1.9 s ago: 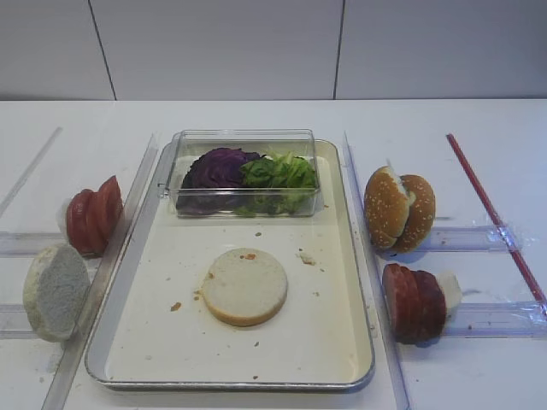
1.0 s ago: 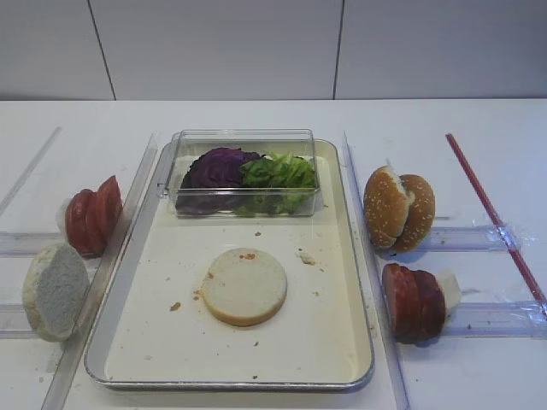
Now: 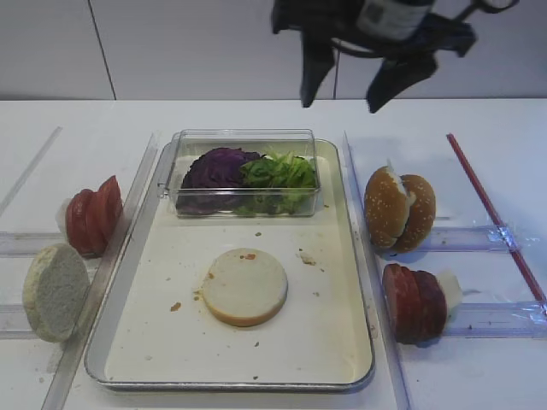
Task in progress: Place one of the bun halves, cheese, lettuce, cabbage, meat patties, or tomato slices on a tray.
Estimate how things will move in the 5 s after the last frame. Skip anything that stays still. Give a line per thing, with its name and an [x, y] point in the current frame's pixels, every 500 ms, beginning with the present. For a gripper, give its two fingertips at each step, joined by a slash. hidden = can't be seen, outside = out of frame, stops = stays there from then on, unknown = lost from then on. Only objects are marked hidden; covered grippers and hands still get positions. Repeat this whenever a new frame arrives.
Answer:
green lettuce leaf: [278, 178] [278, 178] [278, 178] [278, 179] [279, 180] [281, 177] [285, 163] [272, 139] [262, 133] [259, 180] [257, 228]
robot's right gripper: [310, 104]/[360, 107] [253, 136]/[295, 137] [260, 163]/[299, 162] [263, 180]/[299, 178] [269, 192]/[292, 190] [280, 188]/[285, 187] [274, 158]/[279, 158] [265, 112]/[270, 112] [239, 106]/[244, 106] [210, 148]/[217, 147] [235, 223]/[241, 222]

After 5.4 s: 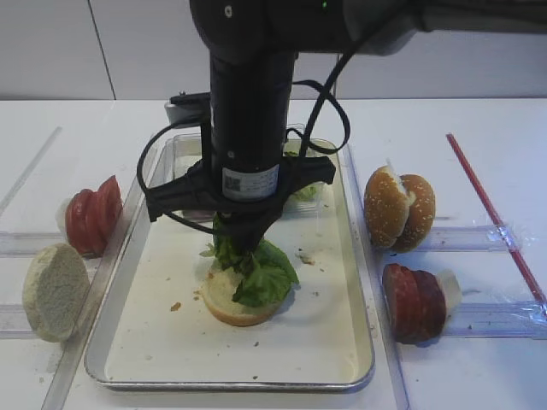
green lettuce leaf: [255, 266] [251, 273] [247, 280] [244, 284] stops
robot's right gripper: [236, 252]/[242, 251] [228, 281]/[234, 280] [201, 290]/[252, 277] [189, 243]/[249, 232] [242, 185]/[300, 178] [419, 147]/[484, 148] [520, 182]/outside outside outside outside outside

